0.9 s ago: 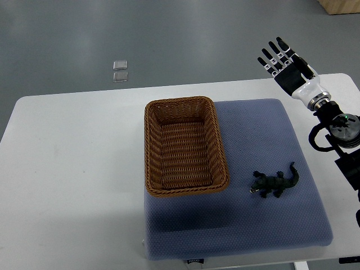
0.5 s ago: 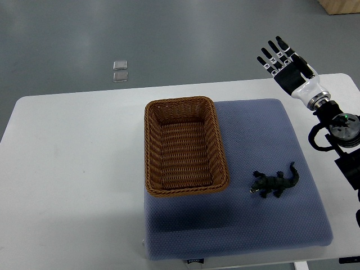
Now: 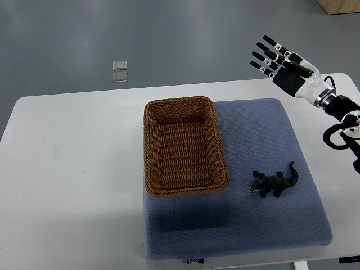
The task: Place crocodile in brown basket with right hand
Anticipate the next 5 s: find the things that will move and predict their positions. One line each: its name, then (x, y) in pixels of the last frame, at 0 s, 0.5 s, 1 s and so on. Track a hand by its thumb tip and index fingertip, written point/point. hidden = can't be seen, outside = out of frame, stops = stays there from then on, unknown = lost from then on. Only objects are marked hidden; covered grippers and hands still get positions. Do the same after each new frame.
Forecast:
dark green toy crocodile: (275, 182) (275, 182) (275, 182) (275, 182) (275, 182) (275, 182) (275, 181) (275, 178) (276, 173) (274, 154) (228, 126)
right robot hand: (290, 55)/(265, 37) (264, 124)/(248, 86) (286, 157)/(255, 121) (293, 173)/(258, 141) (292, 184)/(259, 151) (291, 195)/(261, 162) (291, 195)/(264, 166) (290, 188)/(268, 167) (292, 179)/(272, 164) (290, 160)/(270, 145) (245, 131)/(225, 116)

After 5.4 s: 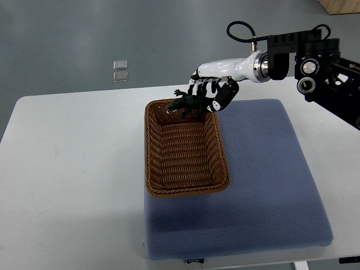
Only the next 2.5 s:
dark green toy crocodile: (191, 103) (176, 134) (183, 148) (184, 149) stops
right robot hand: (209, 109)/(189, 93) (190, 140)/(172, 125) (196, 152)/(177, 138) (233, 110)/(215, 93) (270, 68)/(253, 47) (292, 42)/(276, 20)

